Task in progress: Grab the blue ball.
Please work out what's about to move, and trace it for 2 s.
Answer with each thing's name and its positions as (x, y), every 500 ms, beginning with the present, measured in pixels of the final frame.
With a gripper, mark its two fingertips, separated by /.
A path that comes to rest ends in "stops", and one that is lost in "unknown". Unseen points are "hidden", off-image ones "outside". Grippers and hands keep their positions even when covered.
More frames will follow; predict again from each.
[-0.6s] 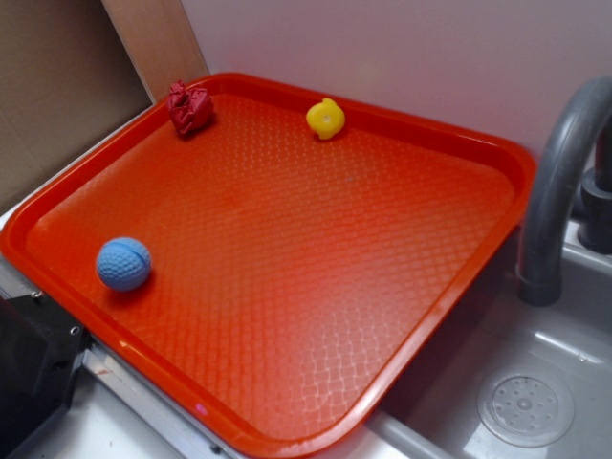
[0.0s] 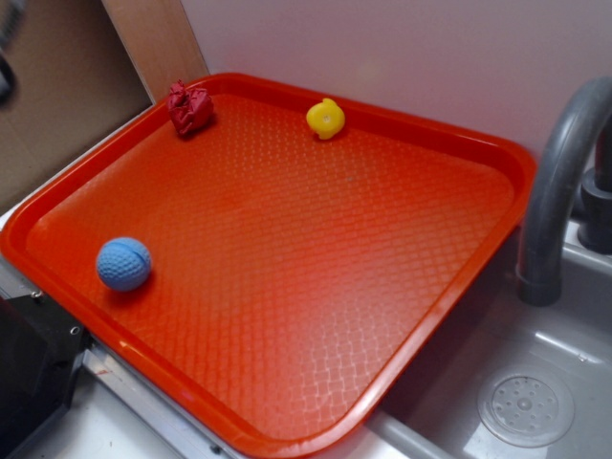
blue ball: (123, 264) (123, 264) (131, 270) (120, 242) (113, 226)
robot gripper: outside (119, 272)/(100, 222) (137, 309)/(121, 256) (124, 271)/(110, 229) (116, 249)/(103, 212)

